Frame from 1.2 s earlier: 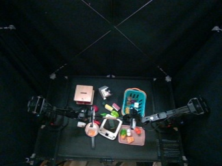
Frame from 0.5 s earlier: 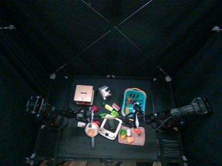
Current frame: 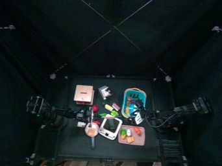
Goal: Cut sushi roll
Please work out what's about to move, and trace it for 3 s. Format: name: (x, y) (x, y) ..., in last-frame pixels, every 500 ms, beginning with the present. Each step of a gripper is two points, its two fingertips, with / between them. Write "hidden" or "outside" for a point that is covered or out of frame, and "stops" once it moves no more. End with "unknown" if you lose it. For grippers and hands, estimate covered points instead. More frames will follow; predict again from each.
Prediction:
robot's right gripper: (127, 119)/(131, 114) (125, 117)/(128, 110) (121, 121)/(122, 112) (119, 121)/(120, 113) (119, 120)/(120, 114) (119, 119)/(119, 116) (117, 121)/(118, 114)

